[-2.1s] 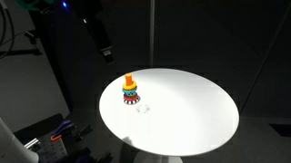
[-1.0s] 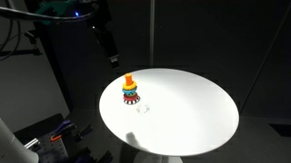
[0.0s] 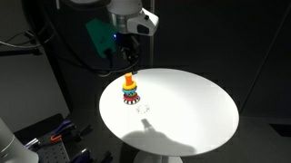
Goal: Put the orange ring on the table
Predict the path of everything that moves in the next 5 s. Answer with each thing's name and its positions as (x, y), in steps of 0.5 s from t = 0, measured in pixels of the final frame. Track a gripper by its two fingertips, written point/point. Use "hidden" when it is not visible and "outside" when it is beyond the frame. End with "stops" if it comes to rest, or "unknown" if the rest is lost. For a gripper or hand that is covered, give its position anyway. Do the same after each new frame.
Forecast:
gripper: (133, 74)/(125, 59) (135, 76)/(127, 61) (136, 77)/(128, 62) (136, 78)/(128, 63) (138, 81)/(130, 67) (138, 84)/(131, 70) (136, 87)/(129, 74) (136, 88)/(129, 75) (136, 90)/(129, 78) stops

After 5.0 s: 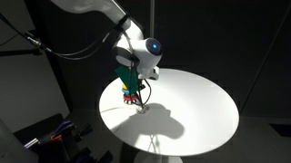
orange ring: (130, 86) (130, 86) (130, 86) (130, 86) (130, 86) (130, 86) (130, 86) (130, 86) (131, 85) (131, 79) (130, 71)
gripper: (135, 89)/(129, 80) (133, 88)/(129, 82) (134, 89)/(130, 83) (133, 89)/(130, 84) (133, 90)/(130, 84) (133, 91)/(129, 84) (133, 90)/(130, 86) (132, 88)/(131, 86) (133, 87)/(132, 85) (133, 80)/(132, 79) (132, 71)/(131, 70)

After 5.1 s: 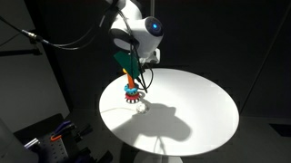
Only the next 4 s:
orange ring: (130, 70) (133, 66) hidden hidden hidden (150, 100) (165, 137) (149, 129) (139, 138)
gripper: (132, 70)/(131, 69) (136, 66)/(135, 65) (145, 71)/(144, 70) (150, 81)/(149, 80) (150, 89)/(149, 88) (150, 94)/(147, 90) (153, 97)/(145, 86) (146, 97)/(137, 84) (140, 92)/(131, 79)

